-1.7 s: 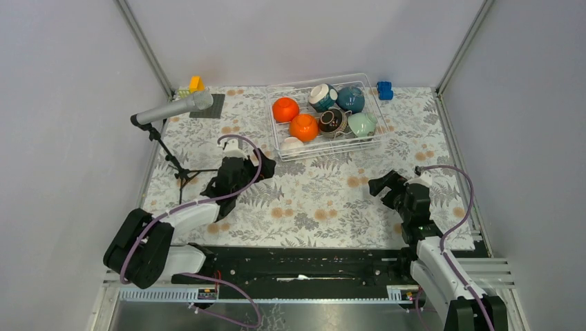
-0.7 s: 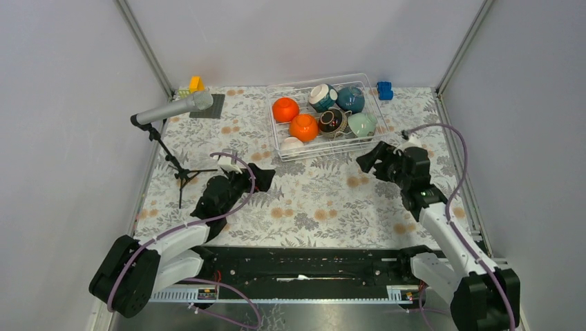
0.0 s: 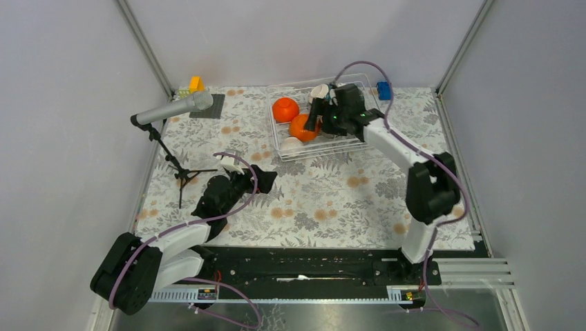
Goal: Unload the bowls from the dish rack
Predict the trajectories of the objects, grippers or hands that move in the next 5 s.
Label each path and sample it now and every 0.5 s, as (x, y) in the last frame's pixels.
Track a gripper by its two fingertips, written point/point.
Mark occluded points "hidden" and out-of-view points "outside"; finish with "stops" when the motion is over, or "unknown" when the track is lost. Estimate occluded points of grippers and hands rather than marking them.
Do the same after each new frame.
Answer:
robot's right gripper: (305, 128)/(326, 131) (294, 135)/(315, 141) (291, 132)/(309, 145) (289, 132)/(307, 146) (290, 135)/(309, 148) (289, 135)/(306, 148) (295, 139)/(305, 146) (293, 131)/(307, 142) (290, 128)/(308, 142) (291, 136)/(310, 149) (287, 136)/(306, 149)

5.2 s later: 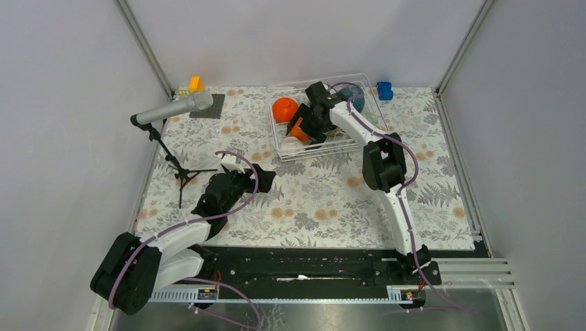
small white scalloped bowl: (291, 145) (289, 140) (290, 140) (294, 134) (300, 129) (303, 125) (297, 122) (300, 156) (314, 187) stops
robot's left gripper: (254, 169)/(274, 171) (254, 169)/(274, 171) (254, 169)/(274, 171) (254, 169)/(274, 171) (254, 169)/(274, 171) (258, 170)/(277, 172) (270, 147)/(282, 147) (278, 135)/(283, 131) (276, 142)/(286, 136) (274, 177)/(291, 175) (268, 180)/(287, 181)
robot's right gripper: (287, 136)/(305, 149) (290, 137)/(301, 145) (292, 135)/(304, 143) (295, 122)/(305, 130) (302, 123)/(315, 126) (305, 113)/(318, 113) (306, 116)/(315, 119) (302, 107)/(305, 110) (316, 130)/(326, 136) (326, 171)/(339, 173) (326, 184)/(336, 184)

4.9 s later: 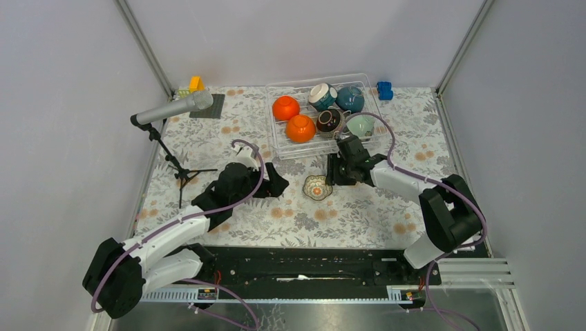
small white scalloped bowl: (317, 187) (318, 186) (355, 173) (390, 160) (400, 149) (401, 147) (401, 148) (401, 149) (401, 149) hidden hidden
robot's left gripper: (269, 181)/(288, 182) (266, 176)/(286, 178) (268, 170)/(288, 170) (267, 171)/(288, 172) (260, 169)/(282, 170) stops
robot's right gripper: (326, 183)/(337, 182) (330, 188)/(332, 188) (354, 182)/(354, 182) (401, 172)/(401, 172) (408, 161)/(408, 161) (409, 156)/(410, 159) (411, 136)/(416, 142) (346, 115)/(367, 119) (345, 122)/(370, 117) (348, 128)/(370, 118) (351, 128)/(369, 119)

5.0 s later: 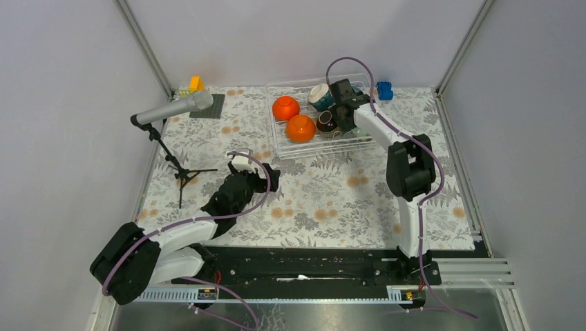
pale green bowl: (360, 125) (358, 123) (356, 122) (356, 121) (352, 119) (339, 115) (322, 113) (312, 118) (309, 124) (308, 127) (303, 137)
robot's left gripper: (257, 169)/(279, 170) (257, 169)/(279, 170) (257, 169)/(279, 170) (257, 169)/(279, 170) (257, 169)/(279, 170) (257, 169)/(279, 170) (261, 162)/(283, 162) (291, 138)/(304, 134) (291, 135)/(303, 129) (294, 134)/(299, 131) (294, 134)/(294, 134)
robot's right gripper: (351, 128)/(369, 119) (351, 127)/(369, 117) (348, 115)/(368, 107) (342, 115)/(363, 111) (345, 109)/(365, 110) (334, 109)/(351, 110) (322, 106)/(336, 109) (315, 109)/(325, 114) (315, 114)/(324, 120) (315, 120)/(322, 126) (313, 121)/(322, 128)

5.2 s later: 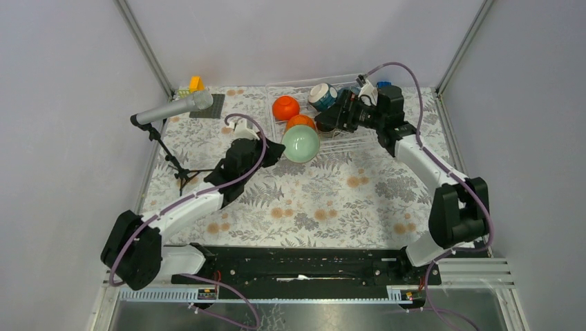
pale green bowl: (300, 144) (266, 160) (246, 173) (235, 162) (231, 137) (229, 132) stops
robot's left gripper: (284, 146)/(284, 146) (248, 163)/(248, 163) (228, 178)/(228, 178) (222, 172)/(222, 172) (218, 147)/(218, 147) (217, 146)/(224, 133) (245, 161)/(258, 150) (250, 149)/(270, 142) (261, 137)/(279, 131) (264, 141)/(279, 136) (269, 141)/(279, 138)
robot's right gripper: (315, 119)/(326, 123) (322, 123)/(336, 126) (323, 127)/(338, 129) (323, 129)/(338, 131) (323, 130)/(339, 132) (324, 132)/(340, 134) (331, 121)/(350, 127) (329, 112)/(349, 118) (329, 118)/(349, 123) (326, 116)/(345, 122) (324, 115)/(344, 120)

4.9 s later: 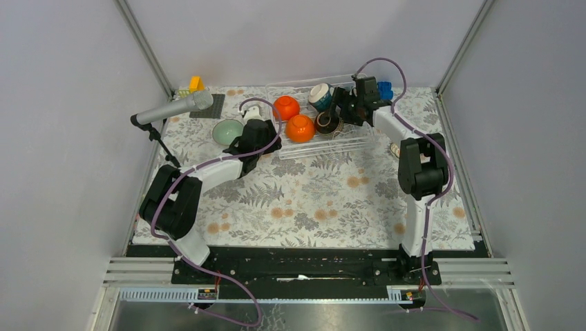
dark brown patterned bowl: (329, 123) (329, 123) (332, 122) (327, 117) (317, 112) (312, 107) (310, 111) (309, 111) (312, 105) (306, 108) (290, 119)
robot's left gripper: (269, 141)/(279, 138) (273, 139)/(275, 139) (268, 140)/(274, 139) (257, 134)/(279, 129) (268, 128)/(287, 123) (289, 127)/(298, 119) (298, 122)/(300, 116) (302, 117)/(300, 113) (304, 108)/(304, 106) (309, 102)/(309, 102) (300, 113)/(300, 113)
robot's right gripper: (325, 115)/(345, 121) (326, 115)/(343, 119) (329, 116)/(346, 119) (326, 110)/(342, 115) (321, 104)/(331, 113) (321, 98)/(325, 109) (321, 103)/(323, 114) (321, 102)/(320, 114) (324, 99)/(319, 113) (329, 98)/(321, 118) (336, 101)/(339, 117)

